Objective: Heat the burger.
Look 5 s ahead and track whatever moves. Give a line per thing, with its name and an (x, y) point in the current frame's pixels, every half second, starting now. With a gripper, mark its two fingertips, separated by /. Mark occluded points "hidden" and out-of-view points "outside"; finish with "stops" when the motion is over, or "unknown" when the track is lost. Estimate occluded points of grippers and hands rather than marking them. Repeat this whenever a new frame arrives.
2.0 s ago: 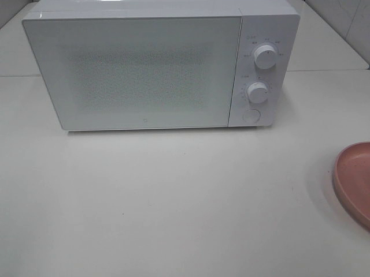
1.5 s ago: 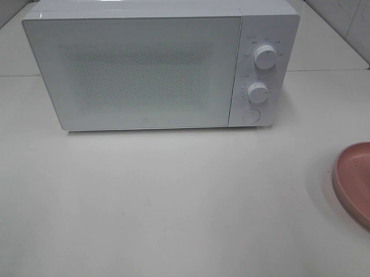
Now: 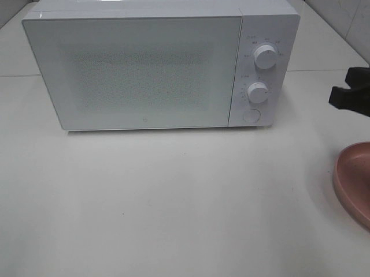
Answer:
white microwave door: (139, 74) (139, 74) (139, 74) (139, 74) (139, 74) (139, 74) (139, 74) (139, 74) (139, 74) (128, 98) (99, 120)
black robot gripper: (330, 100)/(334, 91) (298, 119)/(303, 110) (274, 127)/(278, 121) (253, 128)/(255, 125) (247, 123)/(248, 120) (249, 119)/(250, 116) (247, 118)/(249, 114) stops

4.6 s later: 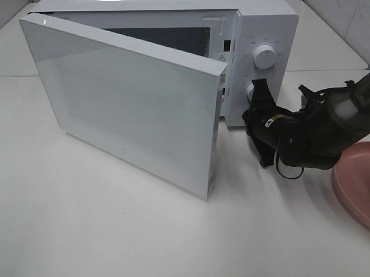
white microwave door: (125, 104) (92, 125) (83, 129) stops
black robot gripper: (246, 117)/(247, 114) (246, 117)/(247, 114) (246, 117)/(247, 114) (243, 121)/(245, 117) (252, 122)/(254, 119) (280, 129)/(284, 123) (285, 171)/(303, 167) (287, 196)/(312, 191) (298, 202)/(328, 195) (312, 202)/(347, 196) (323, 203)/(361, 196)

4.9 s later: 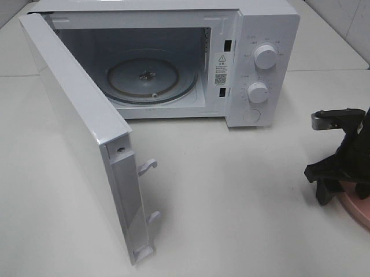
pink plate: (369, 189) (369, 189) (369, 189) (369, 189) (369, 188) (367, 184) (350, 177) (329, 179) (291, 170) (234, 159) (203, 145)
burger: hidden hidden hidden hidden hidden hidden (354, 157) (333, 155) (284, 132) (222, 126) (191, 112)
black robot gripper: (323, 203)/(362, 196) (323, 201)/(357, 195) (339, 199)/(350, 193) (339, 198)/(350, 192) (345, 205)/(355, 197) (338, 206)/(347, 198) (320, 205)/(326, 198) (308, 214)/(313, 206) (296, 214)/(298, 205) (262, 202)/(265, 194) (239, 184)/(242, 176)

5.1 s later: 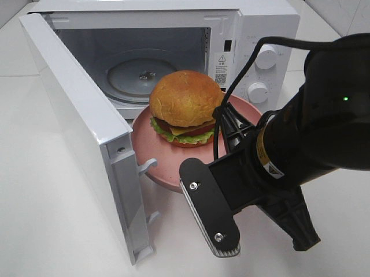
pink plate: (198, 142) (185, 130) (178, 120) (171, 111) (163, 105) (157, 101) (145, 93) (140, 89) (139, 87) (141, 84) (143, 81)
burger: (187, 109) (176, 98) (171, 89) (165, 83) (158, 80) (152, 76) (138, 69) (133, 66) (133, 64) (136, 63) (138, 59)
black robot gripper: (235, 179)/(238, 173) (222, 164)/(224, 158) (213, 151)/(215, 145) (201, 141)/(203, 134) (193, 134)/(194, 128) (187, 129)/(189, 122) (172, 120)/(173, 114) (164, 115)/(165, 109) (161, 111)/(163, 106) (161, 108)/(163, 102) (161, 104)/(162, 98)

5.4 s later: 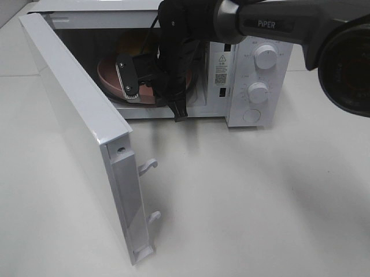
black robot gripper: (160, 100)/(161, 95) (158, 99)/(159, 94) (157, 99)/(159, 93) (156, 100)/(158, 89) (155, 105)/(158, 82) (155, 106)/(159, 73) (155, 108)/(160, 69) (159, 114)/(163, 71) (168, 122)/(171, 77) (179, 125)/(183, 80) (198, 130)/(202, 84)

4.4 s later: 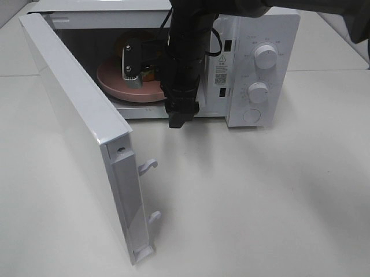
black robot gripper: (175, 125)/(179, 79) (194, 129)/(198, 83) (228, 134)/(234, 89) (281, 148)/(290, 106) (316, 159)/(327, 120) outside outside outside outside outside outside

